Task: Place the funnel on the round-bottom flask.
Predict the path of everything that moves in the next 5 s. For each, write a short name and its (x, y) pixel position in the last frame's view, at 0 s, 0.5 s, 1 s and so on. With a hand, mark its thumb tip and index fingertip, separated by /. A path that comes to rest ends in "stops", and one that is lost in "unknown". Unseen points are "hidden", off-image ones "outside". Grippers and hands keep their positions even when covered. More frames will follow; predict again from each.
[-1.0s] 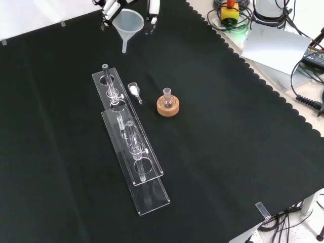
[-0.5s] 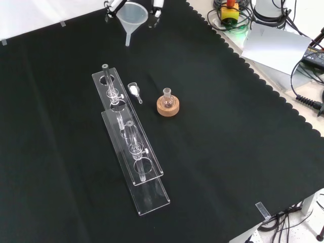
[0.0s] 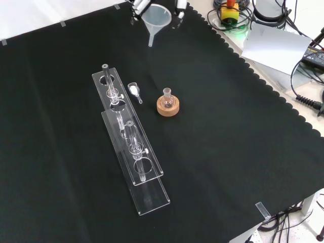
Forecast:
translucent plastic funnel: (155, 21) (164, 31) (168, 43) (171, 52) (172, 60) (171, 64) (170, 66) (168, 68) (168, 71) (168, 73) (168, 75)
white five-fingered robot hand: (175, 26)/(133, 22) (183, 35)/(142, 33) (187, 46)/(148, 47) (189, 55)/(152, 56) (189, 62)/(153, 65) (189, 66)/(152, 69) (187, 68)/(151, 72) (185, 69)/(149, 74) (184, 72)/(149, 76) (185, 74)/(149, 79) (185, 76)/(150, 81)

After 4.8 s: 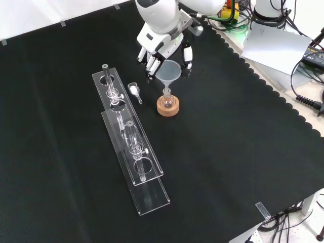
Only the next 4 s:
translucent plastic funnel: (168, 74) (168, 76) (169, 78) (169, 79) stops

